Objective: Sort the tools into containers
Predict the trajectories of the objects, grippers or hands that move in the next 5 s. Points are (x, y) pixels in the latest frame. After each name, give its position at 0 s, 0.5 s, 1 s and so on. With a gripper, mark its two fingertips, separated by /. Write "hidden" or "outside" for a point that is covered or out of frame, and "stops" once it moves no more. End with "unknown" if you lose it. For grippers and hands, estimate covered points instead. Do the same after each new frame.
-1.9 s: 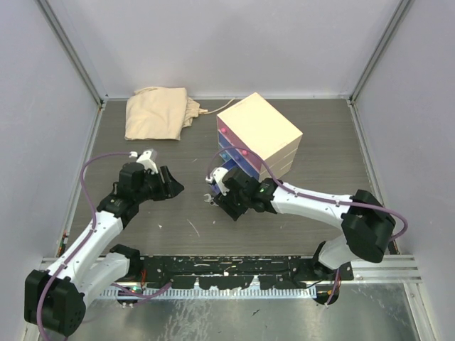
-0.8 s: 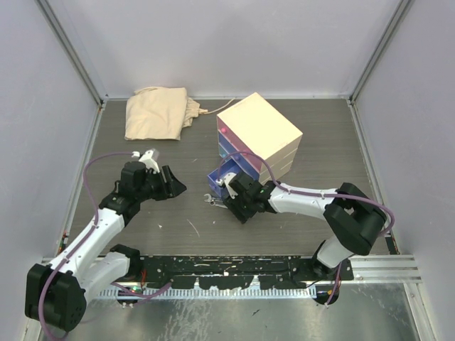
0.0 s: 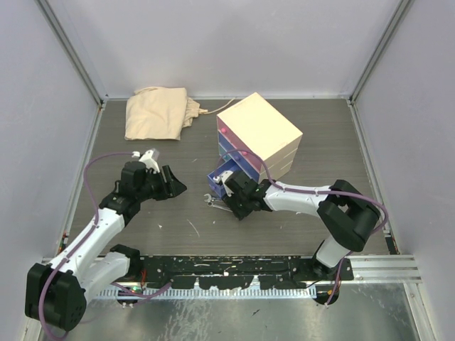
small combination wrench: (222, 207) (222, 207) (212, 214) (194, 217) (189, 217) (185, 217) (185, 217) (184, 219) (187, 211) (198, 202) (206, 195)
robot's left gripper: (175, 189)/(185, 187) (174, 188)/(185, 186) (175, 196)/(187, 190) (168, 202)/(180, 194) (168, 213)/(180, 203) (171, 210)/(181, 201) (175, 206)/(177, 204) (173, 204)/(174, 203) (179, 191)/(181, 190) (199, 169)/(200, 169) (208, 174)/(209, 174)
robot's right gripper: (236, 215)/(242, 209) (237, 217)/(243, 211) (228, 223)/(232, 219) (208, 224)/(213, 222) (199, 226)/(204, 224) (196, 226)/(201, 225) (195, 227)/(200, 225) (199, 224)/(208, 221) (206, 209)/(217, 202) (205, 199)/(217, 192) (200, 187)/(203, 186)

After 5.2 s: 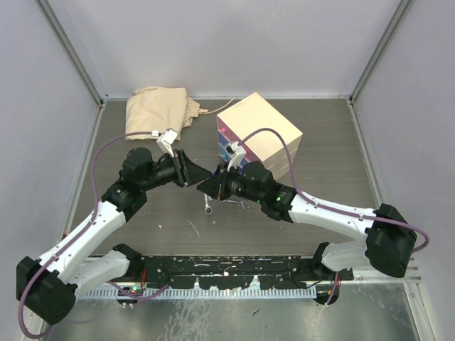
small combination wrench: (206, 195) (217, 181) (212, 160) (211, 156) (212, 161) (217, 167) (222, 170) (224, 173) (225, 176) (226, 180) hidden
robot's left gripper: (208, 172)/(211, 173) (204, 172)/(211, 176) (213, 179)/(216, 181) (213, 179)/(214, 179) (213, 185)/(214, 185) (215, 185)/(216, 185) (221, 183)/(222, 183) (221, 186)/(224, 186) (222, 179)/(225, 178) (223, 177)/(230, 175) (208, 166)/(218, 164)
robot's right gripper: (199, 185)/(201, 184) (214, 167)/(215, 167) (205, 157)/(206, 157) (210, 157)/(217, 157) (253, 160)/(264, 160) (266, 167)/(277, 168) (266, 168)/(277, 169) (265, 169)/(276, 170) (265, 169)/(276, 170) (265, 170)/(276, 172) (267, 167)/(279, 168)

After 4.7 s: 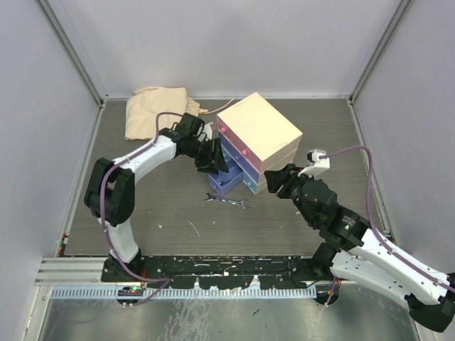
purple drawer: (227, 176) (227, 176) (227, 176) (227, 176) (227, 176) (230, 174) (238, 169) stops
robot's left gripper: (218, 173)/(228, 170) (201, 173)/(211, 172) (208, 185)/(217, 181) (209, 186)/(216, 182) (203, 191)/(208, 189) (209, 190)/(213, 188) (227, 178)/(231, 176) (232, 174)/(240, 170) (227, 167)/(236, 163) (221, 173)/(229, 170) (238, 181)/(244, 180)
robot's right gripper: (266, 171)/(278, 172) (265, 155)/(279, 155) (273, 114)/(289, 116) (272, 110)/(285, 112) (269, 110)/(280, 111) (267, 112)/(277, 112) (267, 112)/(277, 112) (267, 112)/(277, 112) (268, 113)/(278, 114) (268, 118)/(278, 118) (268, 118)/(278, 119)

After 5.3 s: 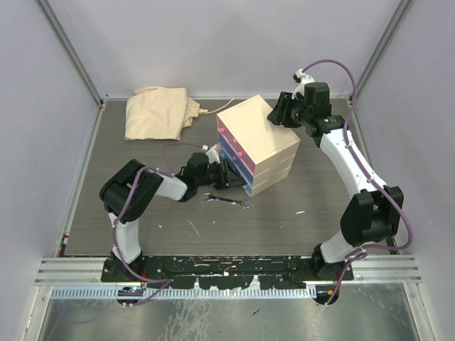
large open-ended wrench: (227, 201) (227, 201) (227, 201) (227, 202) (226, 204) (223, 207) (219, 210) stops
light blue drawer: (250, 185) (250, 185) (250, 185) (247, 186) (243, 188) (237, 192) (232, 194) stops
robot's left gripper: (240, 184)/(245, 182) (243, 188)/(248, 186) (247, 187)/(249, 187) (243, 189)/(245, 188) (234, 196)/(236, 196) (225, 201)/(226, 200) (218, 205)/(220, 205) (212, 205)/(218, 204) (197, 194)/(208, 193) (178, 195)/(193, 190) (173, 195)/(190, 189)
robot's right gripper: (268, 118)/(278, 118) (268, 118)/(278, 119) (268, 117)/(278, 118) (268, 117)/(278, 118) (268, 117)/(278, 118) (268, 117)/(279, 118) (266, 118)/(277, 119) (267, 120)/(280, 121) (280, 112)/(297, 113) (216, 190)/(233, 180) (219, 224)/(234, 214)

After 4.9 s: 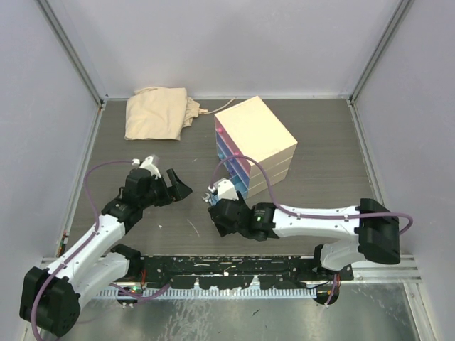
large open-ended wrench: (218, 211) (218, 212) (217, 212) (216, 212) (209, 216) (200, 222) (198, 221) (198, 220) (197, 220) (194, 220) (191, 220)
robot's left gripper: (173, 195)/(190, 189) (174, 197)/(191, 191) (175, 198)/(191, 192) (175, 198)/(191, 192) (172, 202)/(188, 194) (169, 213)/(185, 202) (177, 212)/(190, 203) (185, 204)/(193, 198) (186, 205)/(189, 202) (170, 211)/(180, 203) (168, 213)/(178, 206)
robot's right gripper: (220, 223)/(236, 213) (219, 226)/(233, 218) (223, 230)/(235, 222) (223, 228)/(231, 222) (217, 233)/(225, 227) (205, 237)/(213, 231) (202, 236)/(210, 231) (202, 235)/(210, 232) (203, 235)/(210, 231) (198, 233)/(210, 226) (196, 239)/(209, 231)

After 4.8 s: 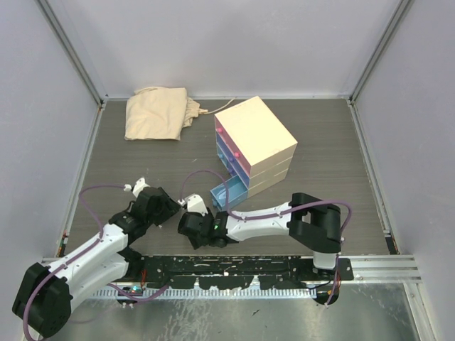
robot's left gripper: (168, 213)/(178, 206) (168, 213)/(178, 206) (173, 213)/(184, 205) (181, 206)/(192, 198) (175, 208)/(188, 199) (184, 202)/(200, 197) (185, 205)/(200, 201) (189, 204)/(198, 202) (190, 204)/(196, 202) (192, 202)/(197, 200) (184, 207)/(200, 202)
robot's right gripper: (195, 238)/(208, 230) (197, 239)/(208, 233) (198, 238)/(206, 233) (201, 236)/(208, 233) (206, 230)/(215, 226) (217, 224)/(227, 221) (221, 225)/(232, 222) (222, 226)/(232, 223) (220, 227)/(230, 224) (213, 228)/(224, 226) (215, 227)/(225, 225)

